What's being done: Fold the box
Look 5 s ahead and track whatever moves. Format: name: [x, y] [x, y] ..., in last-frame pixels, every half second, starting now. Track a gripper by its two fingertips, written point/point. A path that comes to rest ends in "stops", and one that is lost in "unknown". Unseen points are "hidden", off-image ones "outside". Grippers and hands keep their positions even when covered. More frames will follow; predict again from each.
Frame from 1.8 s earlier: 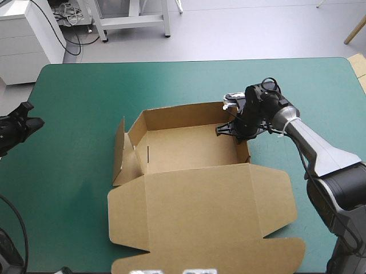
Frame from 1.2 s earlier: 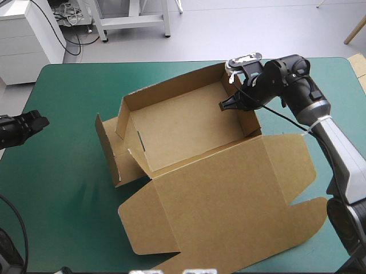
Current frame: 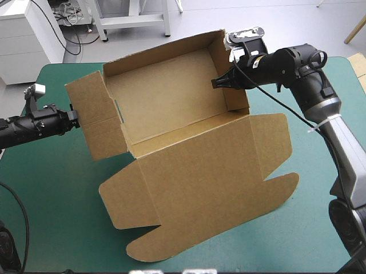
brown cardboard box: [191, 146] [193, 147] [195, 147] [197, 148] [200, 147] [200, 145] [200, 146] [202, 174] [204, 183] [200, 183] [200, 180]
left gripper: [88, 111]/[90, 118] [106, 108]/[107, 113] [124, 104]/[125, 109] [141, 100]/[143, 104] [141, 98]/[149, 106] [147, 97]/[151, 112] [130, 100]/[136, 103] [149, 119]/[155, 120] [154, 129]/[160, 130] [151, 128]/[162, 130] [142, 117]/[167, 120]
right gripper: [224, 83]/[229, 83] [225, 84]/[230, 83] [226, 84]/[231, 84] [226, 85]/[232, 84] [223, 83]/[228, 83] [225, 83]/[230, 82] [234, 86]/[239, 86] [244, 119]/[249, 119] [245, 130]/[251, 130] [236, 131]/[254, 131] [229, 122]/[260, 121]

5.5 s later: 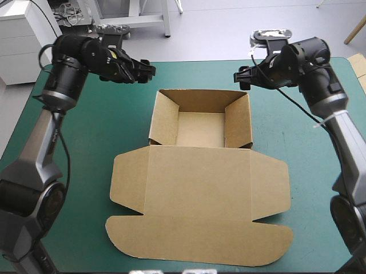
brown cardboard box: [200, 180] [200, 180] [200, 180] [202, 179] [207, 176] [297, 131] [321, 147] [325, 152] stops
left gripper: [116, 74]/[146, 64] [82, 71]/[95, 83] [81, 147]/[89, 169] [77, 178]/[81, 211] [73, 188]/[75, 225] [76, 189]/[77, 226] [79, 190]/[79, 227] [81, 191]/[79, 228] [78, 190]/[78, 227] [68, 193]/[70, 235] [59, 211]/[60, 263]
right gripper: [244, 87]/[270, 85] [256, 115]/[284, 114] [238, 125]/[268, 125] [236, 128]/[257, 128] [244, 124]/[249, 124] [351, 89]/[357, 90] outside outside outside [316, 117]/[334, 112] [289, 178]/[302, 147]

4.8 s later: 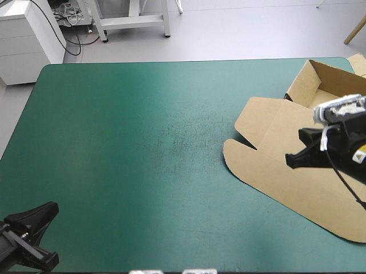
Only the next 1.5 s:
left gripper: [56, 205]/[57, 258] [65, 222]/[68, 273] [75, 219]/[81, 272] [79, 217]/[86, 268]
right gripper: [288, 160]/[301, 132] [291, 214]/[304, 176] [292, 233]/[307, 191] [292, 241]/[309, 197]

